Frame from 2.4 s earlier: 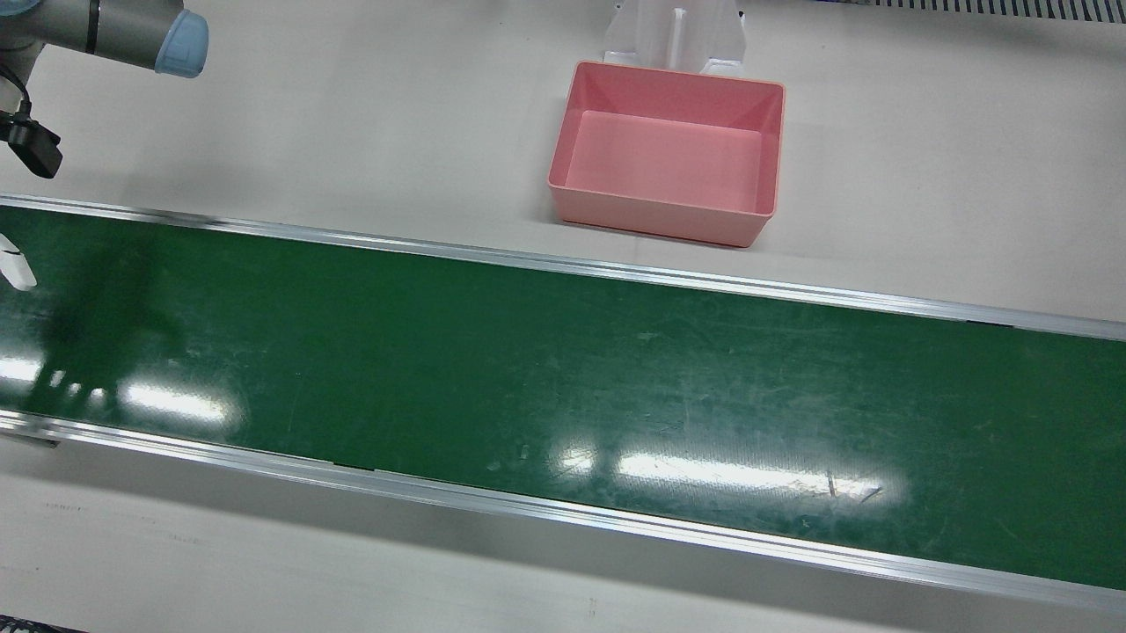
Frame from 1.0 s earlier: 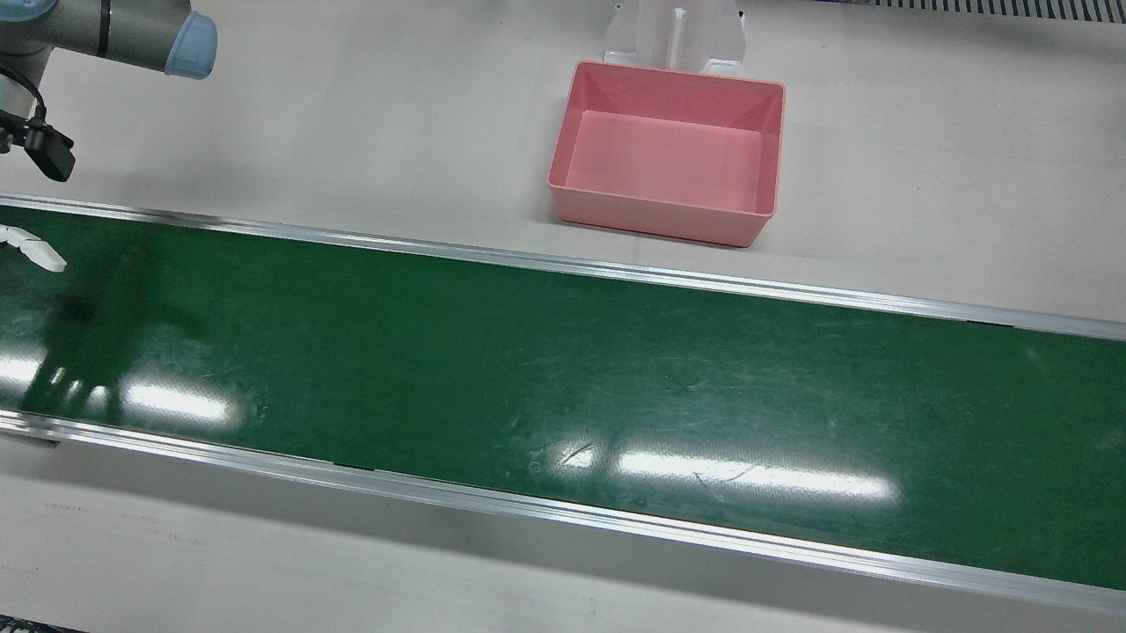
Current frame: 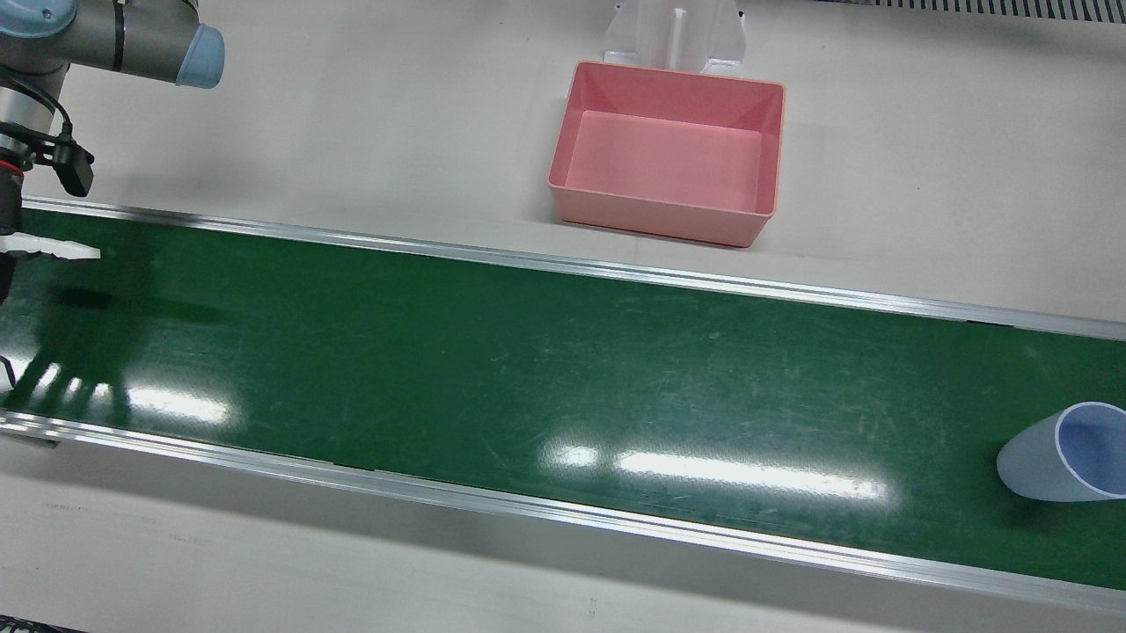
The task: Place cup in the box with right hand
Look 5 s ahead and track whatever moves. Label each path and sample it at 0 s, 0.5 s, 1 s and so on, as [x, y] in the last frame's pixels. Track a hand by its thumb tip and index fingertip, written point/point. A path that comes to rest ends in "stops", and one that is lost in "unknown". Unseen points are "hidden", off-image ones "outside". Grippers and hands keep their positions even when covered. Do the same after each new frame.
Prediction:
light blue plastic cup: [1072, 452] [944, 433] [816, 415] [698, 398] [580, 382] [463, 365] [370, 353] [277, 340] [176, 324] [76, 308] [59, 280]
white five-fingered robot hand: [97, 253]/[12, 383] [94, 252]/[11, 382] [92, 251]/[11, 382] [89, 260]/[11, 383] [86, 268]/[11, 384] [83, 277]/[11, 385] [92, 273]/[13, 386] [104, 269]/[20, 388] [120, 268]/[40, 390] [137, 267]/[60, 392] [95, 254]/[61, 339]

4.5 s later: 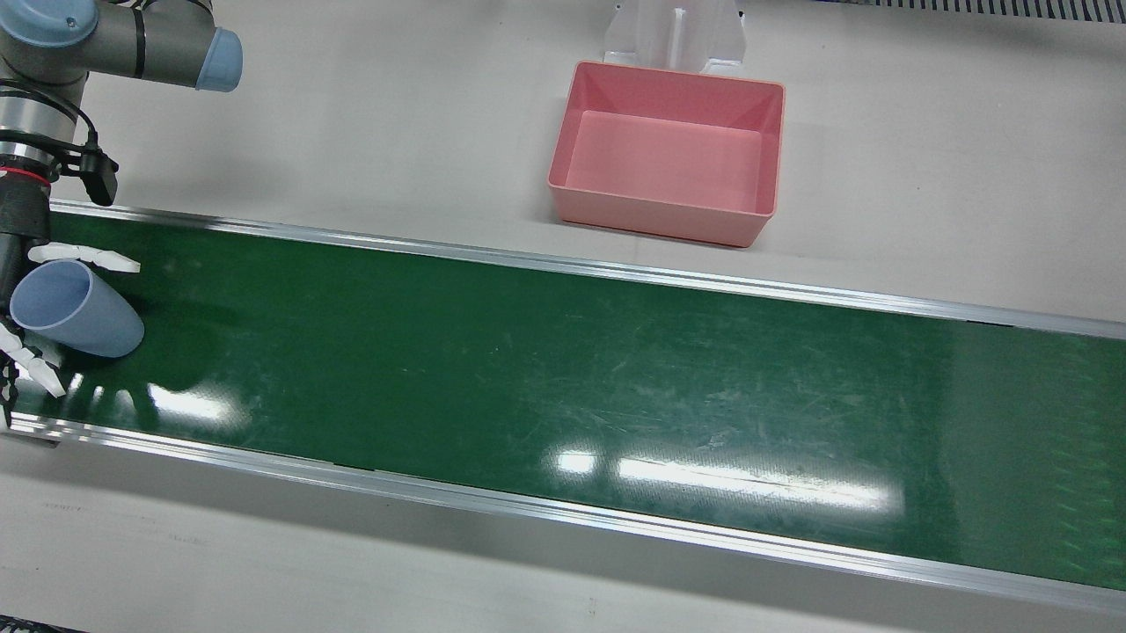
light blue plastic cup: [76, 308] [59, 280] [201, 215] [372, 142] [544, 69] [632, 61] [662, 79] [660, 111] [627, 158] [609, 183] [609, 183]
white five-fingered robot hand: [137, 267]/[60, 392] [95, 254]/[61, 339] [227, 187]/[221, 260] [392, 112]/[410, 176] [557, 36]/[599, 92] [642, 21]/[685, 79] [676, 23]/[716, 89] [687, 24]/[725, 95] [684, 18]/[722, 84] [555, 57]/[576, 128] [279, 151]/[264, 238]

